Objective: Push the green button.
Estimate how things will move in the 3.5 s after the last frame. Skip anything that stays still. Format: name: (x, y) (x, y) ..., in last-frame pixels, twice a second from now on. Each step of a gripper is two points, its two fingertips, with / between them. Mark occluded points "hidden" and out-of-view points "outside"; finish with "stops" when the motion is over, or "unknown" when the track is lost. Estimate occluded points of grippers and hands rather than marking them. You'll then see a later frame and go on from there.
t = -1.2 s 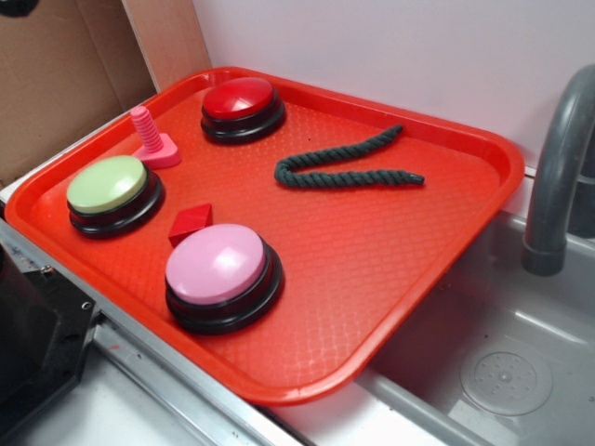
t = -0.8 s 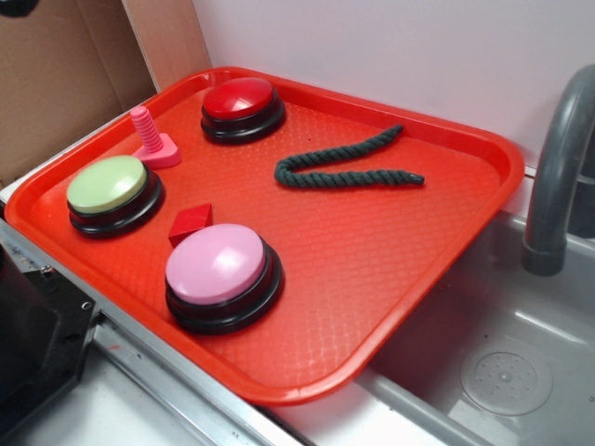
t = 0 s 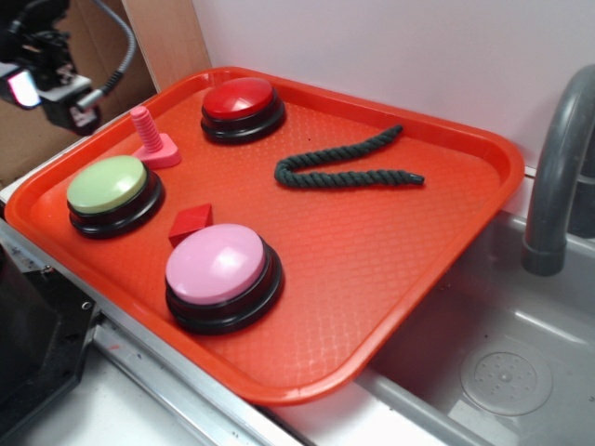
green button: (115, 196) (115, 196) (115, 196) (116, 197) (107, 202) (98, 205) stops
robot's right gripper: (41, 113)/(88, 133) (57, 156)/(110, 174) (57, 165)/(110, 183) (57, 165)/(110, 183) (90, 168)/(142, 182) (44, 144)/(96, 159) (26, 136)/(80, 145) (31, 126)/(88, 132)

